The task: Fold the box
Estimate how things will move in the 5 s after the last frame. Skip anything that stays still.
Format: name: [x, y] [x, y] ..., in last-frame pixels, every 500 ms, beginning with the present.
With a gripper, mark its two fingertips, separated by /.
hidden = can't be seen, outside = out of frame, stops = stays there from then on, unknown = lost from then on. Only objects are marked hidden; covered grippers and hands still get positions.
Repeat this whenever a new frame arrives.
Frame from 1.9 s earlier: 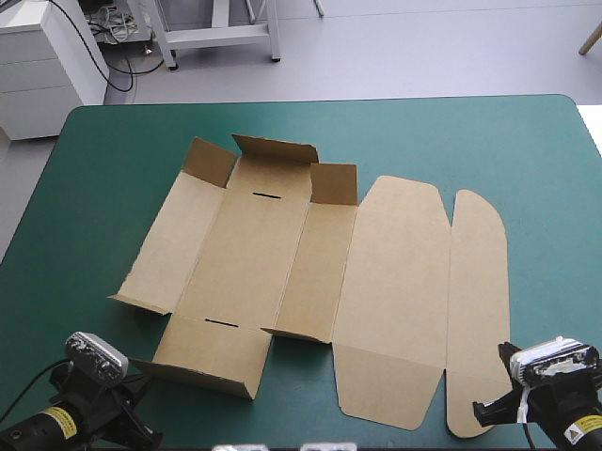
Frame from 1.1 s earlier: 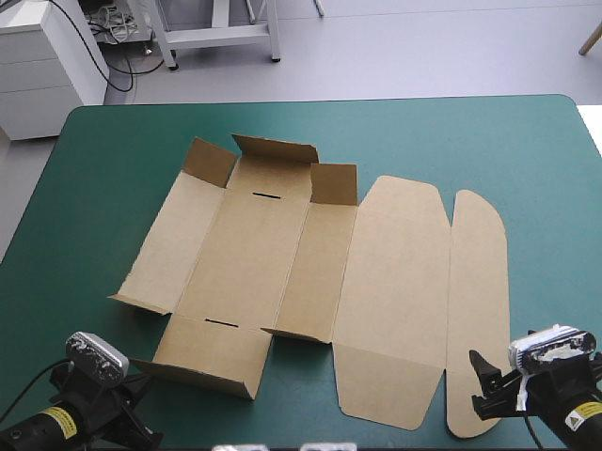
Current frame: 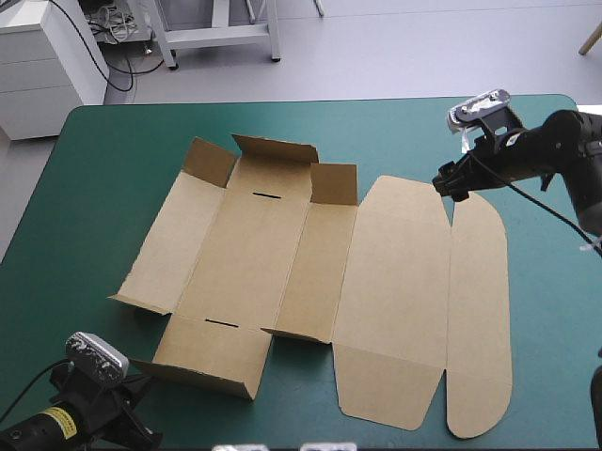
brown cardboard box: [322, 279] [322, 279] [322, 279] [322, 279] [321, 279] [317, 277] [312, 274] [310, 274] [310, 278] [304, 293] [303, 297]
left gripper: [150, 377]/[154, 381] [150, 377]/[154, 381] [150, 377]/[154, 381] [150, 377]/[154, 381] [150, 377]/[154, 380] [150, 376]/[154, 380] [149, 369]/[153, 373] [148, 349]/[152, 353] [148, 342]/[153, 346] stops
right gripper: [439, 170]/[475, 163] [404, 157]/[433, 153] [377, 166]/[402, 162] [351, 175]/[371, 170] [329, 183]/[345, 177] [325, 187]/[338, 181] [322, 189]/[330, 184] [319, 190]/[323, 186] [311, 194]/[313, 189] [290, 208]/[292, 203] [289, 217]/[288, 198]

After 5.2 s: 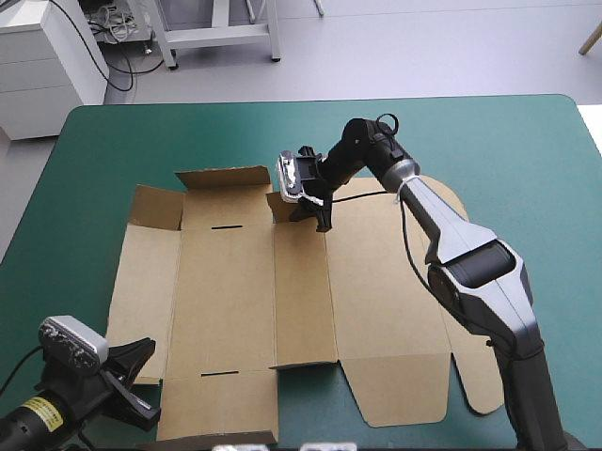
left gripper: [150, 339]/[154, 344] [150, 339]/[155, 344] [150, 336]/[155, 341] [150, 329]/[154, 334] [149, 322]/[154, 327] [162, 273]/[166, 279] [187, 232]/[192, 238] [165, 226]/[167, 234] [80, 223]/[81, 233] [56, 219]/[56, 230] [89, 262]/[38, 292]
right gripper: [290, 219]/[288, 195] [304, 189]/[311, 170] [333, 175]/[345, 159] [382, 186]/[397, 169] [432, 197]/[449, 179] [460, 243]/[479, 224] [474, 298]/[493, 278] [472, 315]/[491, 293] stops

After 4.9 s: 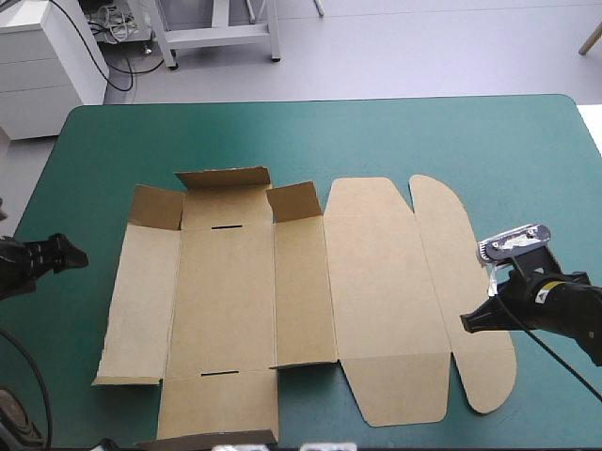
brown cardboard box: [304, 297] [304, 297] [304, 297] [304, 297] [304, 297] [304, 297] [305, 296] [305, 296] [306, 294] [309, 282] [311, 271]
left gripper: [86, 258]/[34, 288] [115, 290]/[71, 319] [128, 318]/[86, 345] [139, 322]/[103, 346] [156, 320]/[124, 343] [163, 316]/[135, 337] [157, 319]/[147, 328] [155, 320]/[148, 327] [155, 315]/[151, 319] [166, 280]/[162, 283] [177, 245]/[172, 248]
right gripper: [473, 315]/[492, 293] [473, 315]/[492, 293] [473, 315]/[492, 293] [473, 315]/[492, 293] [473, 314]/[492, 293] [472, 313]/[491, 292] [472, 312]/[491, 291] [472, 312]/[491, 291] [473, 310]/[492, 288] [474, 300]/[494, 274] [476, 290]/[497, 260]

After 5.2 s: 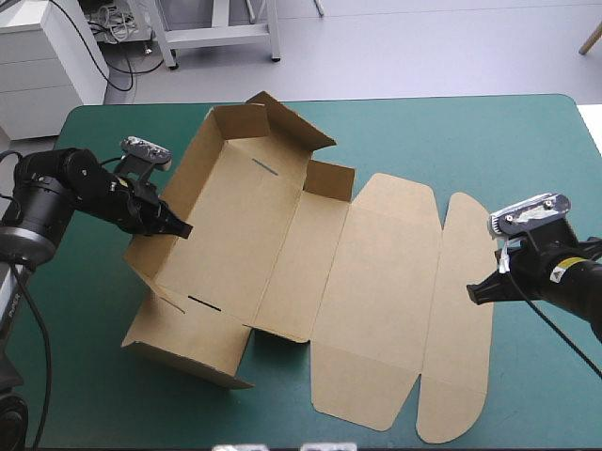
brown cardboard box: [312, 267] [322, 286] [337, 295] [337, 303] [332, 309] [329, 310] stops
left gripper: [182, 231]/[177, 234] [220, 198]/[216, 196] [259, 184]/[257, 180] [275, 188]/[275, 183] [279, 199]/[278, 194] [281, 202]/[281, 196] [283, 205]/[284, 199] stops
right gripper: [477, 287]/[498, 255] [490, 252]/[512, 210] [490, 252]/[512, 210] [490, 252]/[511, 211] [489, 250]/[510, 210] [489, 245]/[508, 205] [488, 240]/[506, 201] [488, 203]/[498, 167] [480, 154]/[480, 122] [441, 138]/[443, 110] [410, 135]/[414, 109]

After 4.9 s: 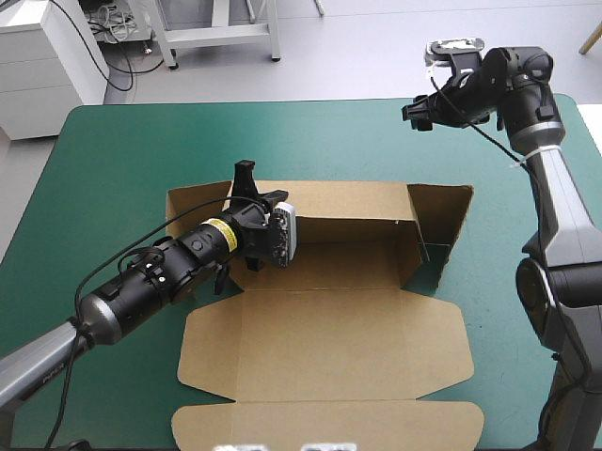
right gripper: [412, 126]/[416, 101] [413, 158]/[416, 132] [418, 187]/[420, 161] [422, 215]/[423, 189] [417, 245]/[423, 225] [413, 254]/[426, 243] [402, 264]/[423, 252] [388, 263]/[420, 241] [387, 257]/[416, 237] [391, 252]/[411, 238] [398, 246]/[407, 240]

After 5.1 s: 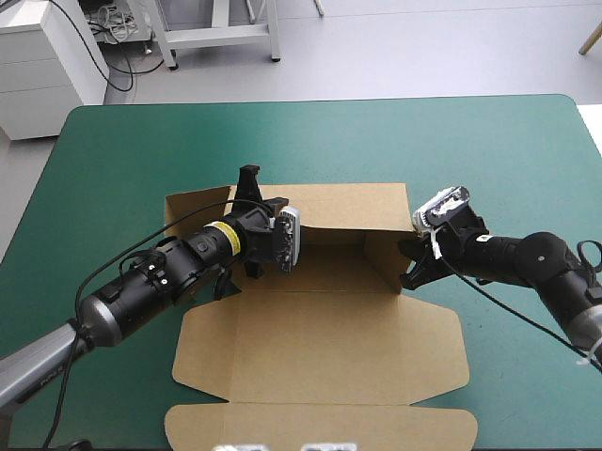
brown cardboard box: [316, 316] [325, 323] [333, 329] [341, 332] [346, 327] [351, 323] [364, 316] [374, 312] [377, 310] [374, 294] [369, 275]
left gripper: [285, 208]/[287, 201] [291, 242]/[295, 219] [297, 277]/[303, 238] [276, 285]/[284, 242] [212, 248]/[218, 224] [147, 212]/[153, 206] [109, 189]/[114, 195] stops
right gripper: [399, 245]/[406, 241] [399, 242]/[406, 238] [399, 239]/[406, 235] [401, 236]/[407, 232] [406, 233]/[413, 228] [412, 229]/[418, 224] [429, 226]/[436, 222] [444, 224]/[451, 219] [443, 214]/[449, 208] [427, 185]/[434, 179] [408, 150]/[416, 145]

